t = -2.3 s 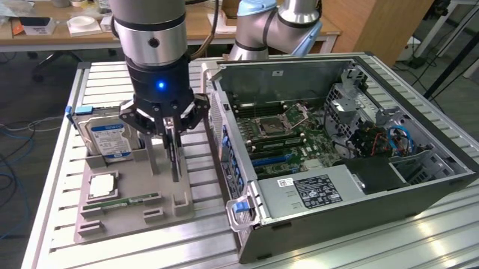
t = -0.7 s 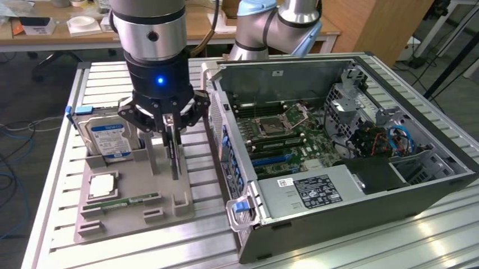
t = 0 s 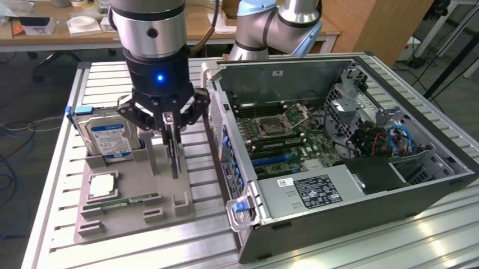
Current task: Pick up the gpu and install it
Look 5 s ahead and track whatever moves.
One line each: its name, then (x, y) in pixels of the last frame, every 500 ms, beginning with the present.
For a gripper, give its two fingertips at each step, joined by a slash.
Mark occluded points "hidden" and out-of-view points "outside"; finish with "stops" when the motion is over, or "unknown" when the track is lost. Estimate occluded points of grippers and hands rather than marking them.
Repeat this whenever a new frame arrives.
graphics card: (171, 146) (171, 143) (171, 141) (170, 138) (170, 135) (170, 133) (170, 132) (170, 131) stops
gripper: (175, 138)/(166, 139) (175, 135)/(165, 136) (175, 133)/(165, 134) (175, 131)/(165, 132) (174, 129)/(165, 130) (174, 127)/(164, 128) (174, 126)/(164, 127) (174, 126)/(164, 127) (174, 126)/(164, 127) (174, 125)/(164, 126) (174, 122)/(163, 123)

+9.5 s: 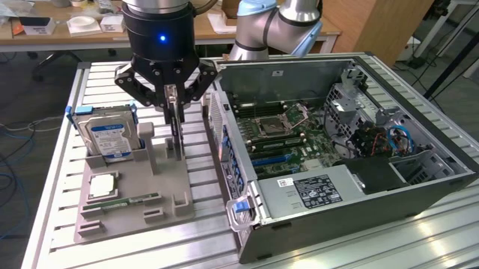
graphics card: (174, 122) (176, 121) (178, 121) (179, 120) (181, 118) (183, 117) (186, 116) (190, 116) (193, 116) (196, 115) (199, 115)
gripper: (178, 117)/(168, 118) (180, 117)/(170, 118) (182, 117)/(172, 118) (183, 116)/(172, 117) (183, 113)/(173, 114) (186, 113)/(175, 114) (189, 113)/(179, 114) (193, 112)/(183, 113) (196, 112)/(186, 113) (199, 112)/(189, 113) (202, 111)/(192, 112)

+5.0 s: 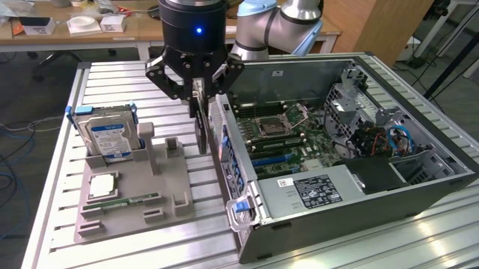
graphics card: (199, 115) (202, 113) (203, 109) (204, 105) (206, 103) (207, 101) (210, 101) (213, 101) (217, 101) (223, 100) (227, 100)
gripper: (202, 111)/(192, 112) (204, 110)/(194, 111) (205, 106)/(195, 107) (206, 102)/(196, 103) (207, 99)/(197, 100) (208, 99)/(198, 100) (211, 98)/(201, 99) (215, 98)/(204, 99) (217, 98)/(207, 99) (226, 97)/(216, 98) (228, 97)/(218, 98)

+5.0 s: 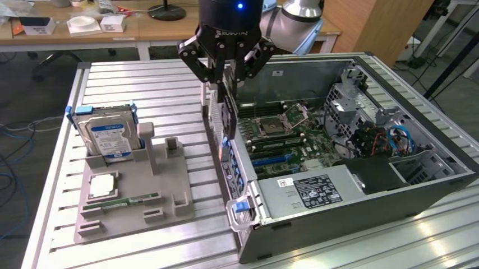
graphics card: (227, 100) (227, 100) (228, 100) (229, 100) (232, 100) (234, 100) (236, 100) (237, 100) (239, 100) stops
gripper: (228, 97)/(218, 98) (228, 97)/(218, 98) (229, 97)/(219, 98) (231, 97)/(221, 98) (233, 96)/(223, 97) (235, 96)/(225, 97) (237, 96)/(227, 97) (238, 96)/(229, 97) (240, 96)/(230, 97) stops

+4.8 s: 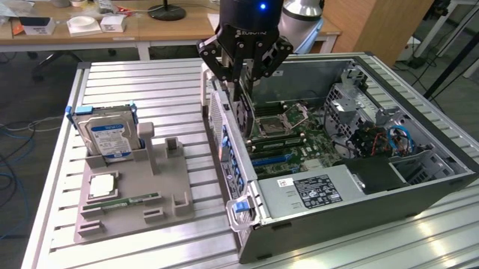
graphics card: (242, 100) (243, 100) (245, 100) (247, 99) (248, 99) (250, 99) (252, 99) (254, 99) (256, 99) stops
gripper: (242, 96)/(233, 96) (244, 95)/(235, 96) (246, 95)/(236, 96) (247, 95)/(238, 96) (249, 95)/(239, 96) (250, 95)/(241, 96) (252, 95)/(243, 96) (254, 95)/(245, 95) (256, 94)/(247, 95) stops

